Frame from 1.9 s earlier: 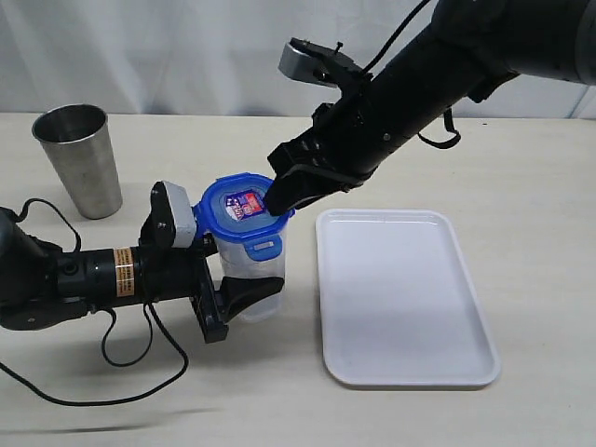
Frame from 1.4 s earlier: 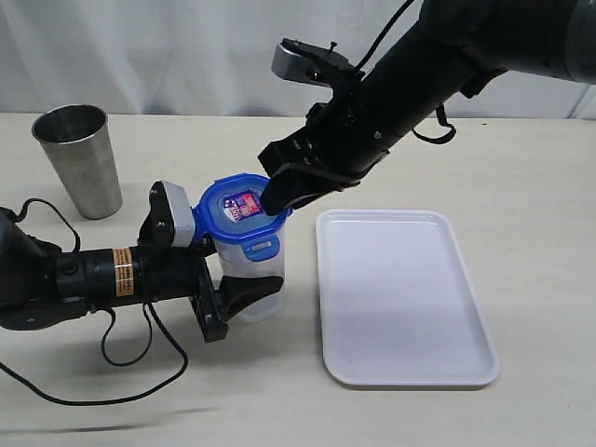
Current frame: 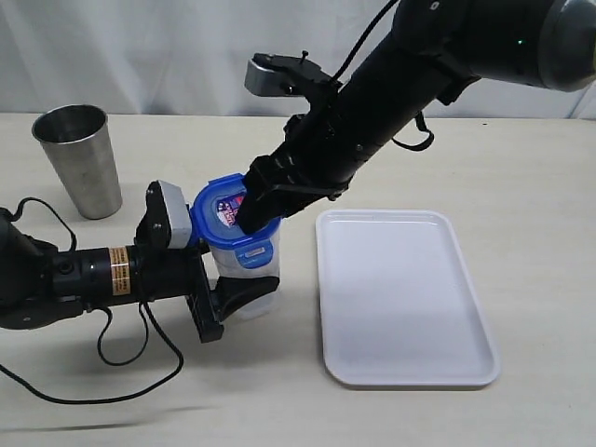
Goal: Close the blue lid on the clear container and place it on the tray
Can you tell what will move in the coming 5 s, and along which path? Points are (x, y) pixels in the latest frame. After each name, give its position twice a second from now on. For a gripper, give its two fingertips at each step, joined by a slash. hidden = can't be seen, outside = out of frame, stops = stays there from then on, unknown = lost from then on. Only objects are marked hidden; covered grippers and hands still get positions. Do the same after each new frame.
clear container with blue lid: (240, 245) (242, 246) (243, 246) (245, 247) (241, 244) (236, 242) (238, 244) (243, 248) (250, 251) (256, 256) (255, 264)
robot's left gripper: (263, 235)/(282, 283) (268, 239)/(287, 286) (267, 238)/(286, 284) (266, 238)/(286, 284) (263, 236)/(284, 279) (257, 230)/(279, 272) (252, 227)/(276, 267) (263, 236)/(283, 281) (268, 242)/(285, 290) (273, 236)/(281, 296) (274, 238)/(281, 299)
robot's right gripper: (240, 238)/(277, 222) (258, 201)/(284, 166) (270, 246)/(270, 205) (269, 251)/(267, 209) (262, 255)/(259, 216) (258, 252)/(254, 215) (248, 249)/(243, 216) (227, 251)/(242, 211) (253, 180)/(292, 165) (262, 205)/(279, 165) (248, 246)/(251, 198)

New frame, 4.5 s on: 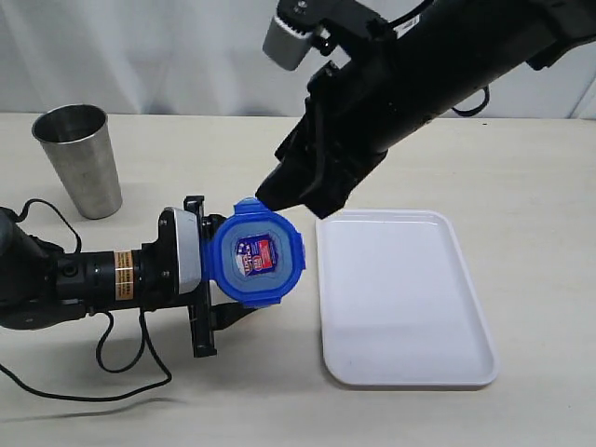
clear container with blue lid: (256, 256) (255, 264) (251, 269) (251, 273) (251, 250) (249, 245) (248, 239) (255, 237) stops
robot's left gripper: (273, 236)/(281, 296) (274, 238)/(281, 299) (276, 241)/(281, 303) (277, 245)/(281, 308) (268, 231)/(282, 286) (264, 228)/(282, 280) (262, 226)/(283, 272) (266, 230)/(284, 279) (264, 232)/(282, 281) (261, 223)/(281, 269) (258, 224)/(279, 270)
robot's right gripper: (262, 205)/(279, 165) (248, 246)/(251, 198) (251, 262)/(252, 220) (257, 277)/(260, 243) (268, 166)/(303, 148) (258, 191)/(292, 179) (236, 194)/(259, 173) (292, 180)/(295, 177) (297, 188)/(301, 185) (220, 149)/(258, 137) (229, 187)/(265, 164)

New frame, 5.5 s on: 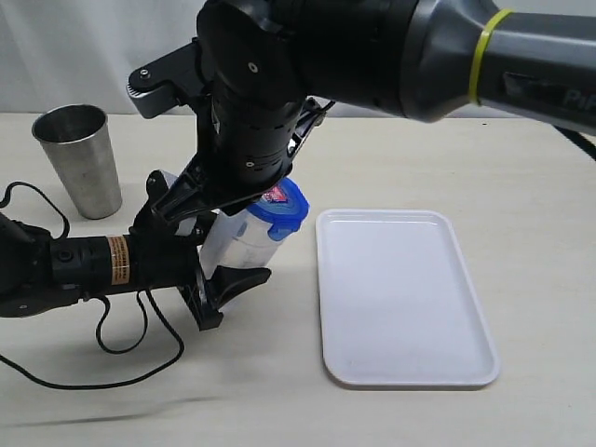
clear container with blue lid: (251, 236) (249, 234) (252, 226) (254, 219) (286, 192) (335, 177) (359, 185) (348, 175) (355, 182) (412, 225) (459, 195)
robot's left gripper: (253, 227)/(274, 272) (250, 226)/(273, 269) (264, 216)/(285, 264) (268, 212)/(287, 261) (304, 184)/(314, 234) (344, 180)/(356, 233) (347, 162)/(325, 213) (360, 143)/(317, 182) (374, 153)/(328, 189) (432, 218)/(406, 275) (463, 171)/(494, 221)
robot's right gripper: (223, 208)/(245, 192) (225, 214)/(241, 195) (205, 161)/(244, 124) (378, 121)/(383, 116) (579, 104)/(582, 99) outside outside outside outside stops

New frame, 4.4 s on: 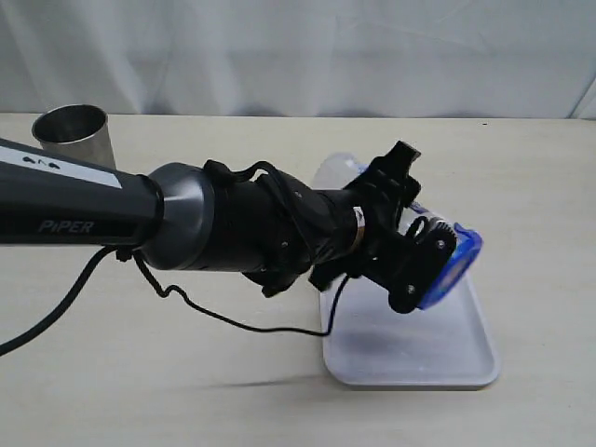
clear container with blue lid: (399, 234) (464, 191) (438, 211) (444, 225) (444, 232) (436, 231) stops
robot's left gripper: (417, 199)/(384, 250) (465, 185)/(488, 243) (445, 206)/(476, 246) (445, 211)/(475, 251) (439, 202)/(481, 261) (445, 207)/(484, 270) (407, 217)/(431, 279) (360, 215)/(378, 257) (343, 185)/(343, 185) (248, 115)/(248, 115) (216, 74)/(216, 74)

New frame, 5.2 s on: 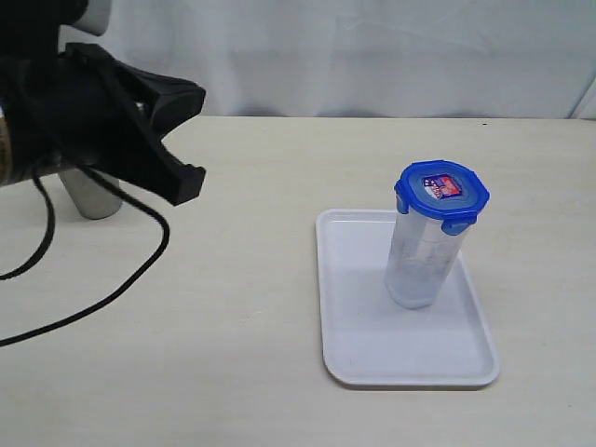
robot's left gripper: (199, 97)/(199, 97) (154, 118)/(154, 118) (175, 145)/(175, 145) (121, 103)/(121, 103) (124, 154)/(124, 154) (69, 254)/(69, 254) outside outside outside outside outside

